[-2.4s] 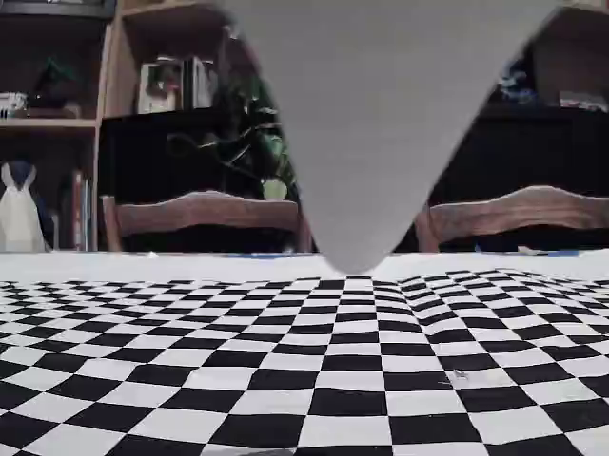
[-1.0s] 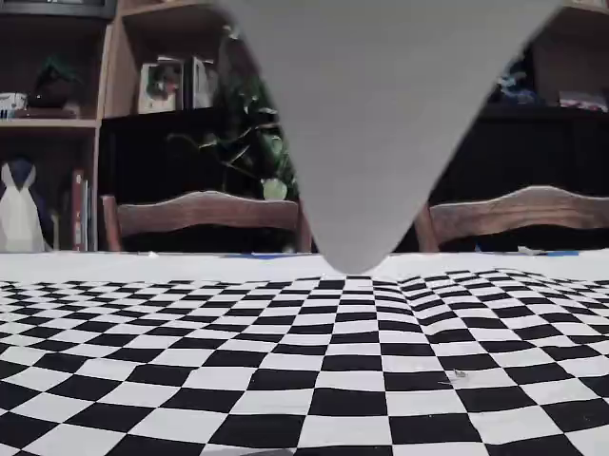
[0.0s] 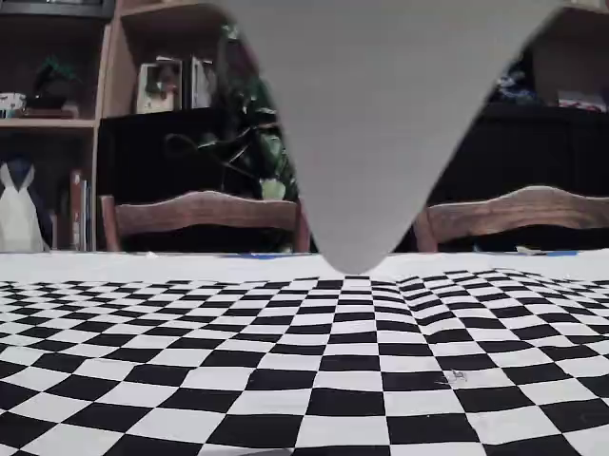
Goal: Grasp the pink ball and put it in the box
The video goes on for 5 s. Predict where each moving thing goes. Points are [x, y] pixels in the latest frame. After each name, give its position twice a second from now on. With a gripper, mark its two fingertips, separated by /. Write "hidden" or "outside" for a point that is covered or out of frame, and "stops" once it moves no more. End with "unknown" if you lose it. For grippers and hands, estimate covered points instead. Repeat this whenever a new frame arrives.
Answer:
white robot gripper: [350, 258]/[354, 271] [350, 258]/[354, 271] [349, 241]/[353, 253] [347, 198]/[351, 208] [354, 121]/[360, 129] [367, 22]/[376, 27] outside outside outside outside outside

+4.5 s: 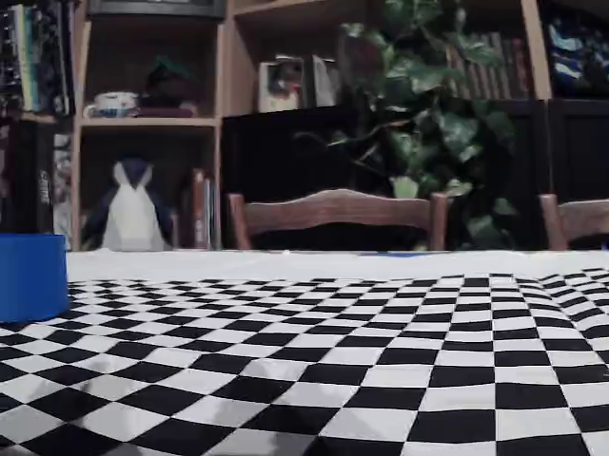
pink faceted ball: hidden hidden hidden hidden [180, 318] [229, 318] [269, 317] [288, 316] [294, 316] [294, 316] [275, 316]
white robot gripper: outside outside outside outside outside outside outside [198, 32]/[374, 21] [200, 79]/[373, 68] [201, 124]/[373, 114] [202, 164]/[374, 154]

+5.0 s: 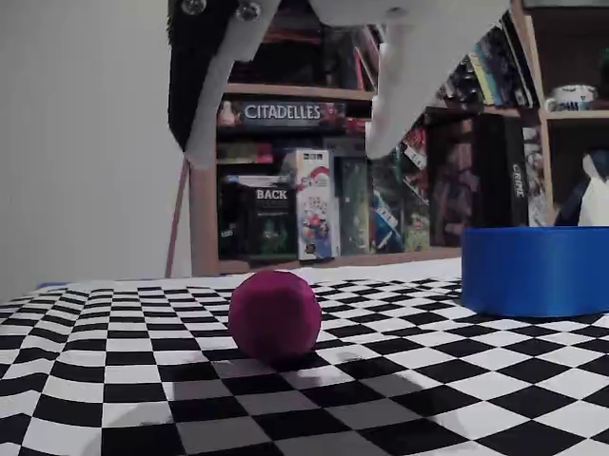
pink faceted ball: [275, 316] [275, 316] [275, 316] [275, 316] [275, 316] [275, 316] [275, 316] [278, 316] [283, 316] [288, 316] [290, 315]
white robot gripper: [202, 164]/[374, 154] [205, 168]/[373, 157] [209, 185]/[372, 174] [212, 210]/[371, 200] [212, 228]/[371, 219] [212, 245]/[371, 236] [214, 264]/[372, 254] [215, 277]/[372, 267] [217, 287]/[371, 277] [219, 296]/[370, 288] [221, 304]/[370, 295]

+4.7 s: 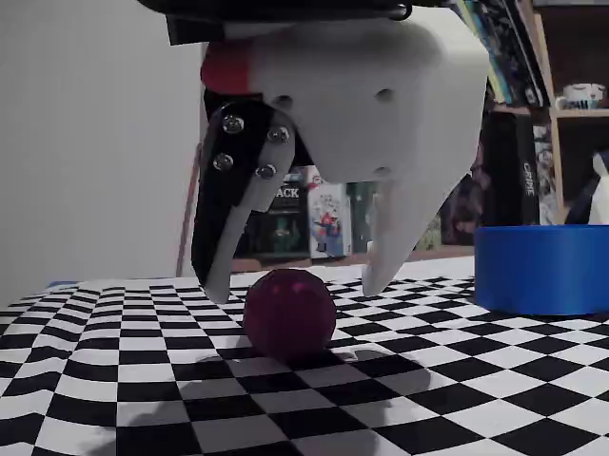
pink faceted ball: [290, 315] [290, 315] [290, 315] [290, 315] [290, 315] [290, 315] [296, 315] [311, 313] [320, 300] [319, 271] [319, 239]
white robot gripper: [220, 300]/[370, 292] [221, 306]/[369, 298] [223, 312]/[369, 304] [224, 317]/[368, 310] [225, 322]/[368, 315] [226, 327]/[368, 321] [234, 331]/[369, 325] [254, 333]/[370, 326] [266, 323]/[371, 315] [266, 293]/[370, 286] [266, 262]/[370, 254]

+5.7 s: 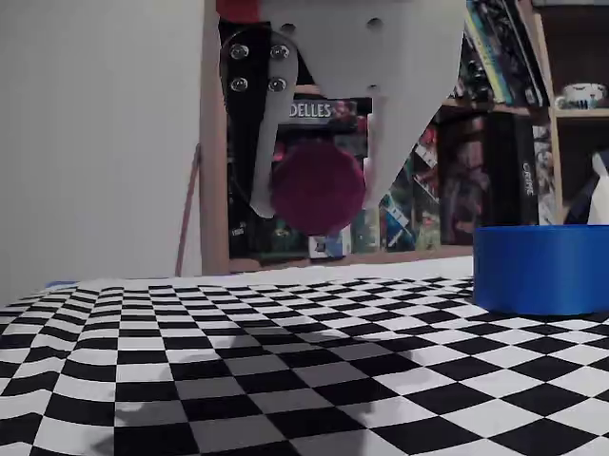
pink faceted ball: [318, 189] [317, 167] [316, 145] [315, 129] [315, 123] [316, 117] [316, 119] [317, 123] [317, 129] [317, 139] [318, 150]
white robot gripper: [265, 214]/[369, 205] [264, 192]/[369, 183] [263, 169]/[367, 161] [264, 152]/[364, 144] [267, 145]/[361, 137] [271, 137]/[359, 130] [272, 138]/[358, 131] [274, 142]/[358, 135] [275, 147]/[358, 140] [277, 157]/[357, 151] [279, 168]/[356, 162]

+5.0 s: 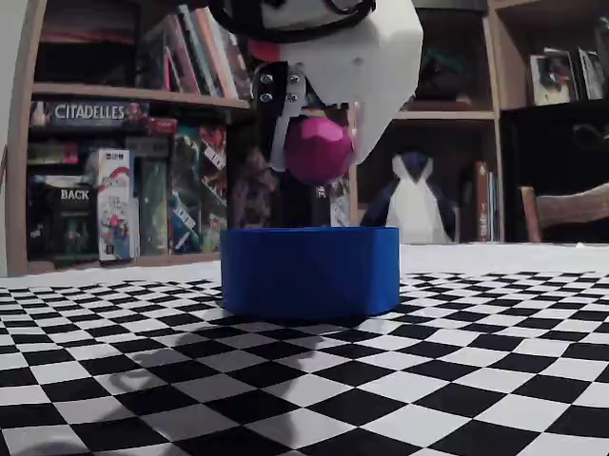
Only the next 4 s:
pink faceted ball: [318, 150] [318, 158] [318, 166] [318, 174] [318, 182] [318, 185] [318, 187] [318, 188] hidden
white robot gripper: [279, 168]/[356, 162] [280, 175]/[355, 168] [281, 182]/[353, 175] [281, 190]/[353, 184] [281, 198]/[353, 192] [281, 201]/[353, 195] [281, 202]/[353, 197] [274, 189]/[352, 188] [256, 154]/[349, 164]

